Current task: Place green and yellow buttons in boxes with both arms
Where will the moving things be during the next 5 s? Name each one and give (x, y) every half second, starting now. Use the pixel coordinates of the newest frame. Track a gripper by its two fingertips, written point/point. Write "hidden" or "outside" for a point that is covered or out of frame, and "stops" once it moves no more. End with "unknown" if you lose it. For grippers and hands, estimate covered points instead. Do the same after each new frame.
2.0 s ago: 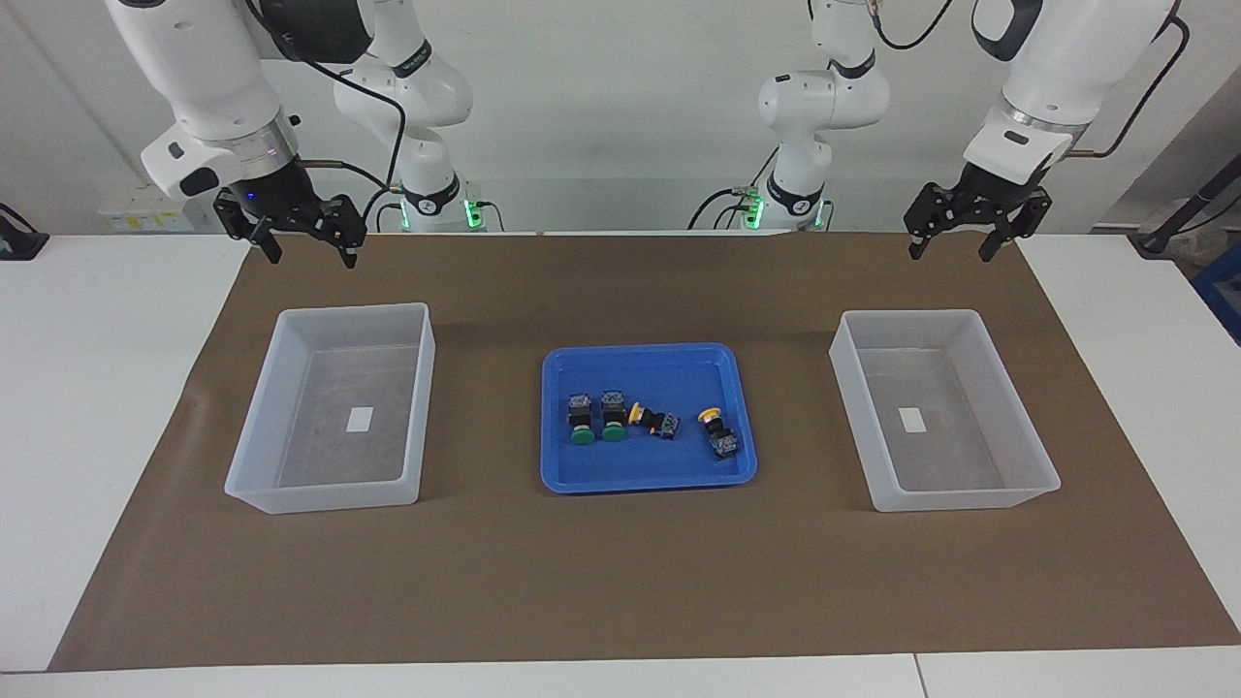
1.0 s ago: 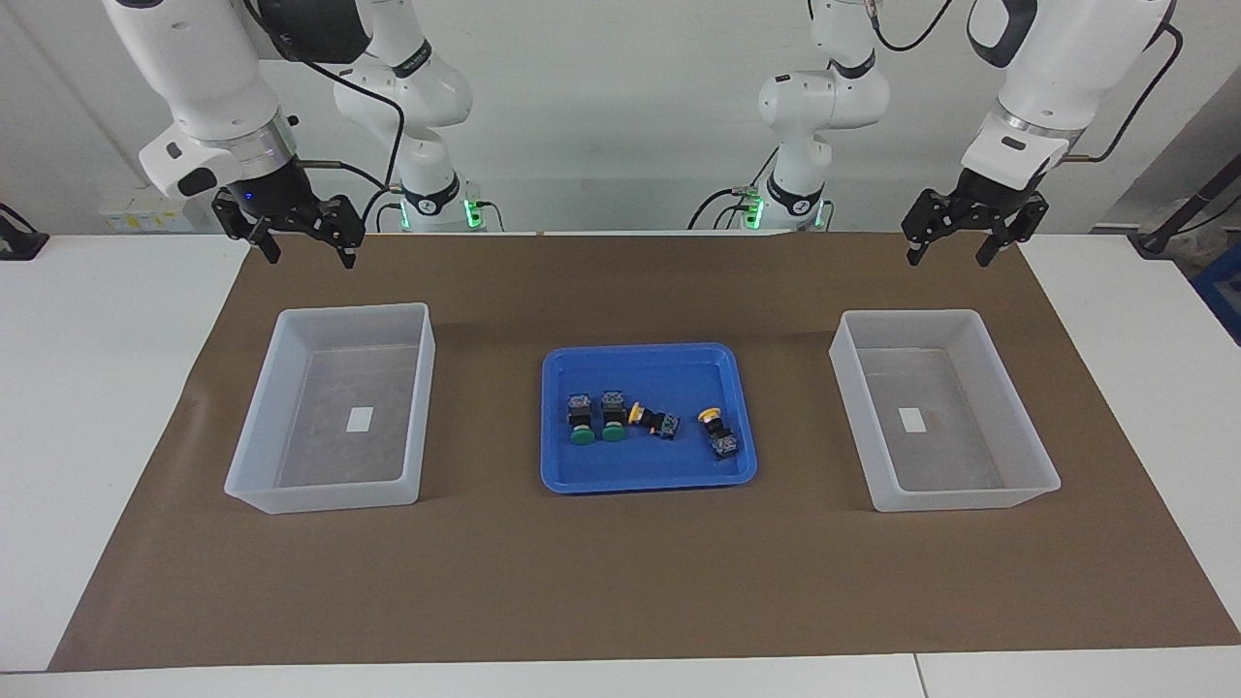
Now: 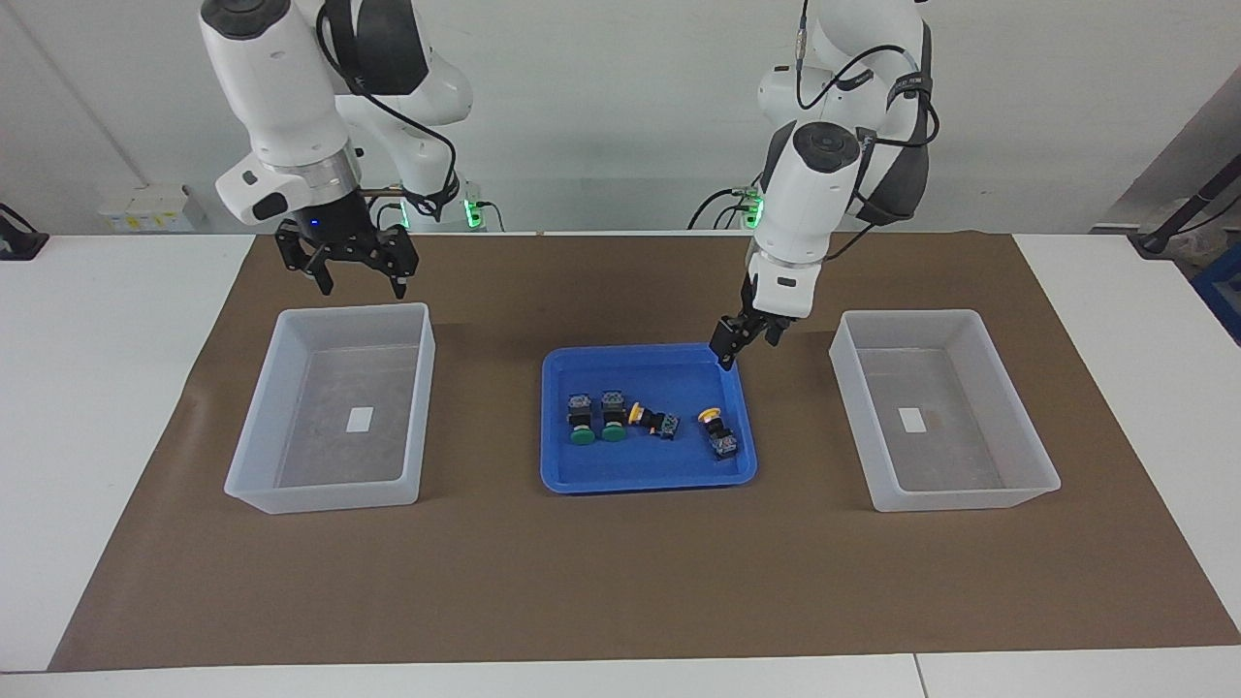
yellow button: (717, 432) (717, 432) (717, 432) (717, 432) (717, 432) (717, 432) (714, 434) (719, 434) (744, 438) (793, 428) (852, 423)
robot's left gripper: (728, 366)/(771, 343) (718, 402)/(759, 380) (706, 427)/(749, 407) (699, 431)/(742, 413) (691, 430)/(734, 412) (693, 431)/(722, 418) (697, 431)/(716, 422) (698, 429)/(718, 420) (721, 432)/(741, 421) (775, 418)/(796, 409) (834, 411)/(857, 404)
robot's right gripper: (328, 289)/(396, 293) (410, 324)/(473, 323) (482, 374)/(542, 370) (512, 392)/(569, 387) (539, 405)/(594, 397) (553, 409)/(606, 400) (556, 409)/(606, 401) (564, 410)/(598, 405) stops

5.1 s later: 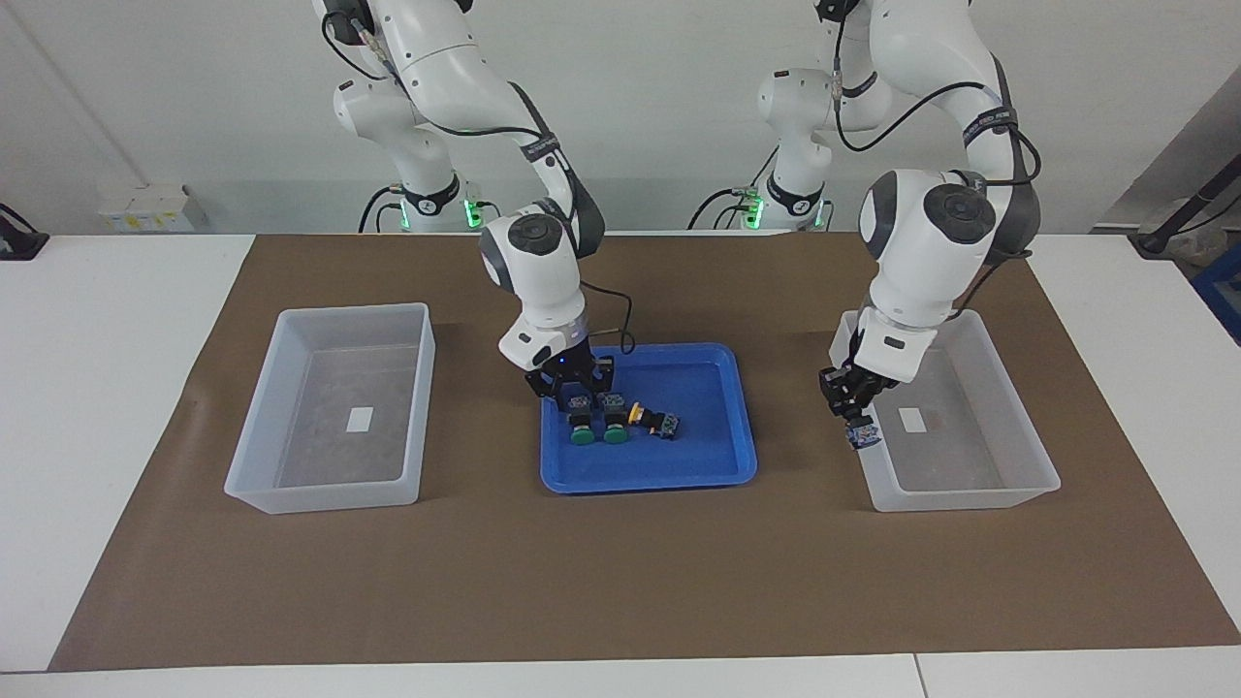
green button: (580, 419) (545, 406) (489, 389) (385, 377) (321, 384) (327, 420) (329, 447) stops
yellow button: (859, 423) (887, 414) (907, 405) (903, 409) (888, 419) stops
robot's left gripper: (840, 410)/(863, 403) (885, 397)/(909, 394) (892, 386)/(917, 385) (889, 385)/(920, 383) (888, 382)/(923, 381) (857, 383)/(886, 379) (773, 392)/(797, 381) (709, 400)/(725, 384) (682, 425)/(695, 407) (672, 431)/(684, 413) (650, 423)/(664, 405)
robot's right gripper: (562, 408)/(594, 406) (565, 405)/(587, 403) (477, 376)/(502, 376) (376, 364)/(403, 362) (308, 367)/(335, 365) (320, 411)/(345, 409) (318, 438)/(343, 436) (293, 436)/(344, 435) (274, 424)/(335, 425) (326, 396)/(390, 396) (397, 391)/(460, 388)

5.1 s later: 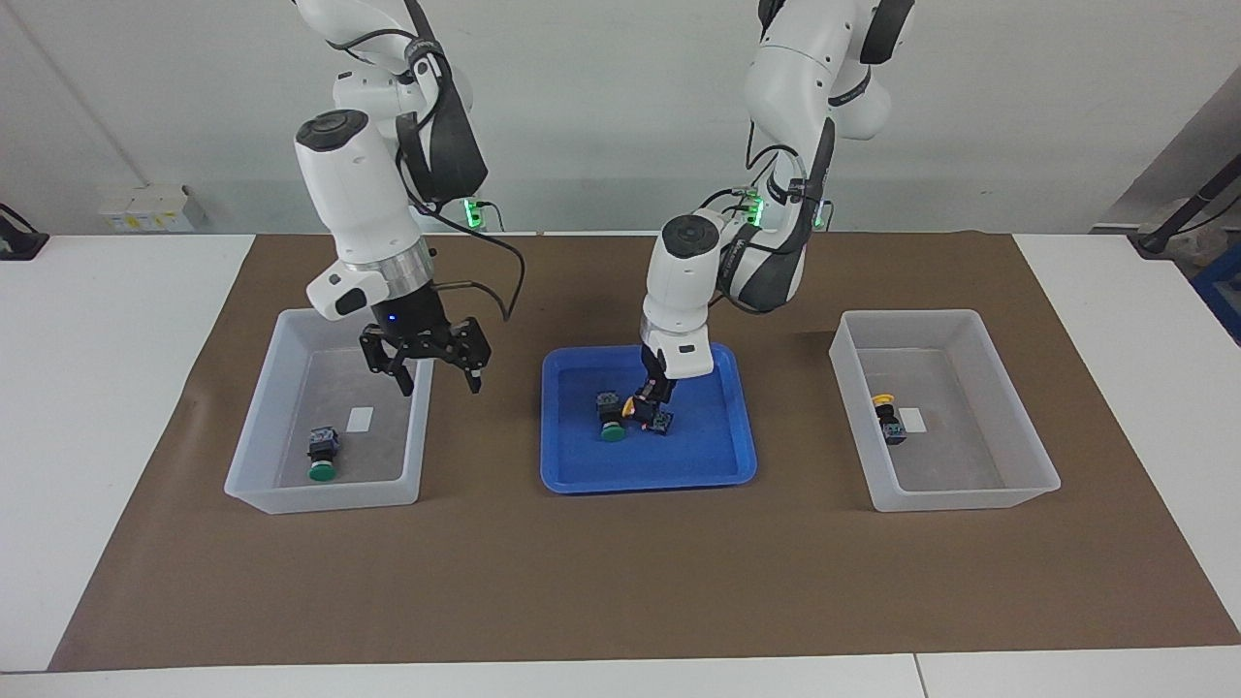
green button: (609, 415) (604, 414) (603, 415) (603, 415) (603, 415) (603, 415) (603, 415) (604, 415) (604, 417) (573, 418) (493, 403)
yellow button: (648, 415) (643, 411) (643, 411) (646, 409) (646, 409) (648, 411) (691, 417) (754, 411) (829, 390) (900, 373) (945, 362)
robot's left gripper: (648, 422)/(662, 403) (644, 418)/(658, 397) (642, 425)/(660, 394) (644, 430)/(661, 399) (644, 433)/(660, 405) (649, 430)/(657, 414) (682, 443)/(691, 425) (765, 436)/(775, 418) (840, 410)/(857, 396) (899, 391)/(921, 384) (936, 374)/(961, 371)
robot's right gripper: (410, 392)/(472, 390) (479, 396)/(538, 393) (500, 390)/(557, 386) (507, 387)/(562, 383) (533, 394)/(587, 387) (548, 403)/(600, 395) (561, 401)/(612, 391) (577, 403)/(625, 392) (592, 409)/(614, 404) (579, 413)/(601, 408) (485, 390)/(510, 387)

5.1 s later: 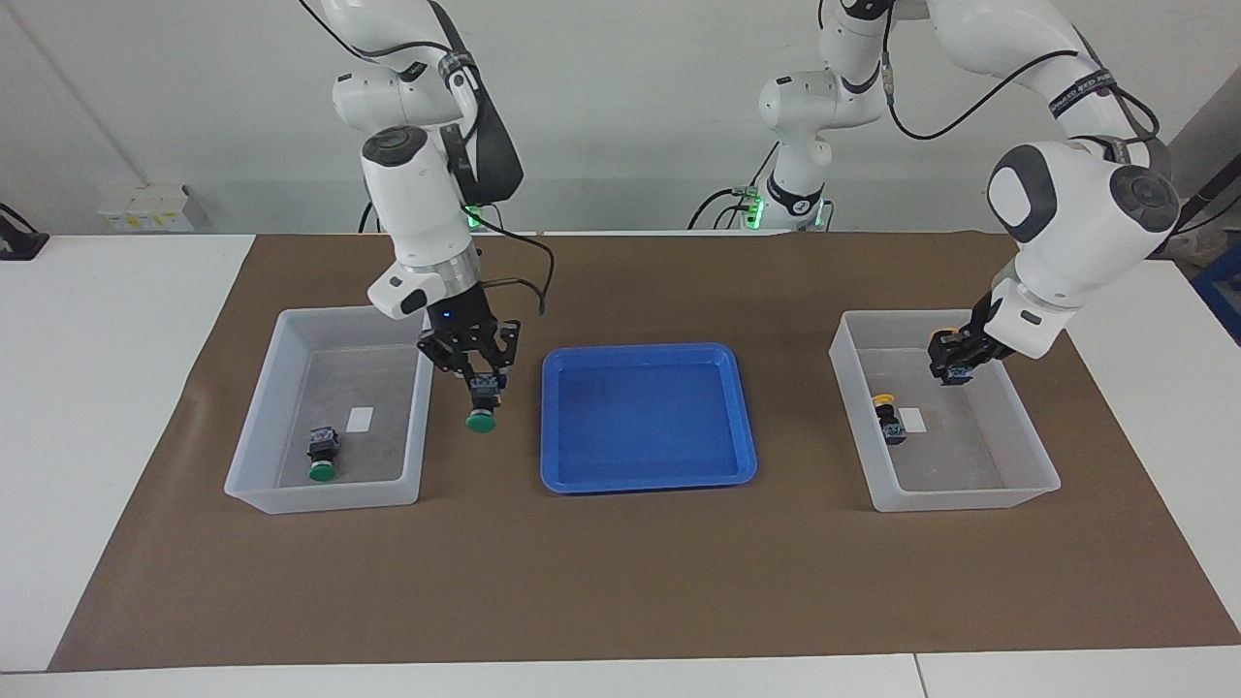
green button: (483, 401) (382, 399) (343, 413) (354, 444) (354, 454) stops
yellow button: (950, 361) (969, 360) (931, 405) stops
robot's left gripper: (940, 370)/(965, 367) (969, 353)/(999, 350) (968, 352)/(1007, 348) (954, 336)/(996, 334) (938, 275)/(993, 276) (926, 244)/(985, 245) (908, 244)/(971, 245) (912, 243)/(975, 244) (919, 252)/(983, 252) stops
robot's right gripper: (473, 387)/(498, 385) (366, 384)/(392, 381) (334, 396)/(359, 393) (347, 431)/(371, 428) (347, 441)/(371, 438) (324, 442)/(375, 437) (296, 411)/(352, 409) (273, 339)/(339, 336) (266, 297)/(335, 293) (274, 291)/(343, 290) (276, 286)/(348, 285)

